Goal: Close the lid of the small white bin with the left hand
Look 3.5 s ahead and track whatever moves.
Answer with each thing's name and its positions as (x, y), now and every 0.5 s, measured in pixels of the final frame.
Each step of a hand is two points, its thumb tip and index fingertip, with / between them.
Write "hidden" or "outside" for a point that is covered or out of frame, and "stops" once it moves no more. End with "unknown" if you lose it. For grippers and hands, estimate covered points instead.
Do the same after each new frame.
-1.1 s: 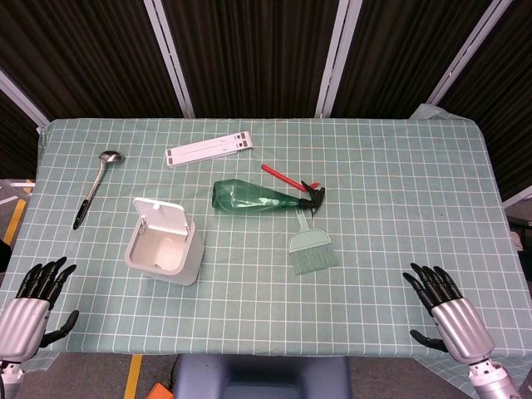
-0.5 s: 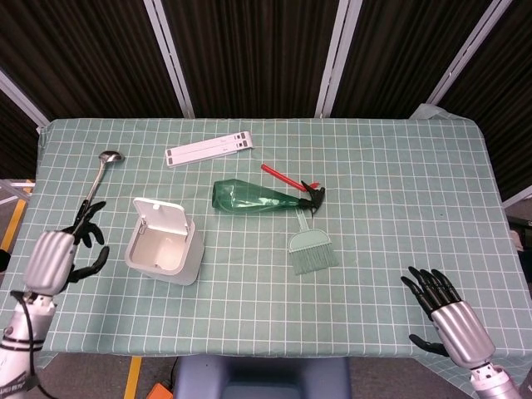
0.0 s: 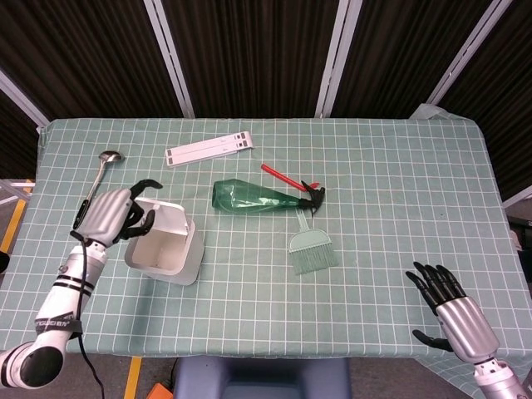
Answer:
left robot hand: (152, 211)/(160, 186) (163, 221)/(175, 204) (152, 235)/(165, 220) (143, 254)/(156, 241) (145, 263)/(158, 250) (150, 261)/(165, 244) (137, 279)/(152, 247) (111, 312)/(123, 269)

